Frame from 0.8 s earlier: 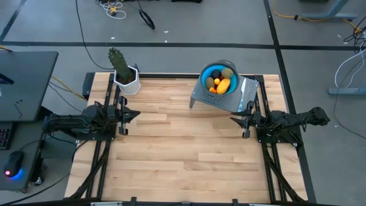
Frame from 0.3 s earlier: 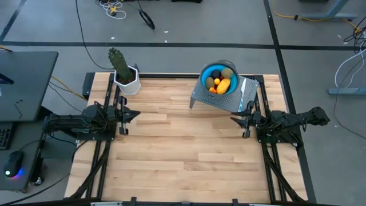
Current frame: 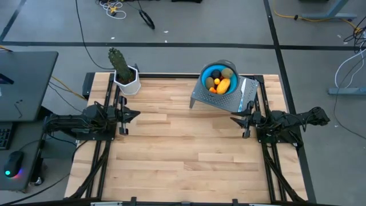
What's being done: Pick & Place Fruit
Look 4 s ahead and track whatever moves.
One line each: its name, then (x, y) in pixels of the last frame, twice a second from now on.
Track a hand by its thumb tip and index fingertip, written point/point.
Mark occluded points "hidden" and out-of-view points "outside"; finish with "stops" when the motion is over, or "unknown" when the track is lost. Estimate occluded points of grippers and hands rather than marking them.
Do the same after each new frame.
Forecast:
human hand: outside outside outside outside (0, 192)/(5, 185) (5, 163)/(16, 159) (7, 157)/(18, 155) stops

